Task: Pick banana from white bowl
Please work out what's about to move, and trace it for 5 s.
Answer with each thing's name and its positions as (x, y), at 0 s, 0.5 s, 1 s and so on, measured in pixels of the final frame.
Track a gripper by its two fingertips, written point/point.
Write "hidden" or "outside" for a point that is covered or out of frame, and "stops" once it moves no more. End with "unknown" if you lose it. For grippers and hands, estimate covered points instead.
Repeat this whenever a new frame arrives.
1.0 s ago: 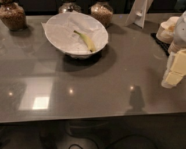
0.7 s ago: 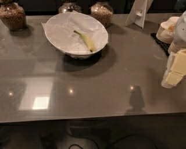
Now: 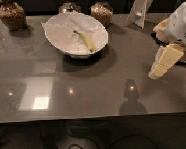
robot gripper: (156, 75)/(152, 76) (139, 62)/(136, 63) (127, 52)/(124, 53) (118, 46)/(116, 47) (108, 43)/(106, 44) (95, 40)/(94, 40) (87, 39)/(87, 39) (81, 39)/(83, 38) (78, 40)/(81, 39) (81, 42)/(87, 39) (82, 44)/(91, 40)

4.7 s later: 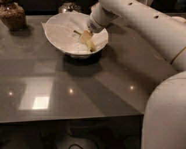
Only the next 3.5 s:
yellow banana: (87, 41) (87, 41) (87, 42) (88, 42) (89, 40) (90, 38) (90, 32) (91, 29)
robot gripper: (82, 42)/(89, 39) (83, 45)/(91, 41) (84, 47)/(94, 43) (86, 46)/(92, 43) (87, 44)/(92, 41) (88, 41)/(92, 38) (87, 34)/(92, 31) (87, 28)/(92, 26)

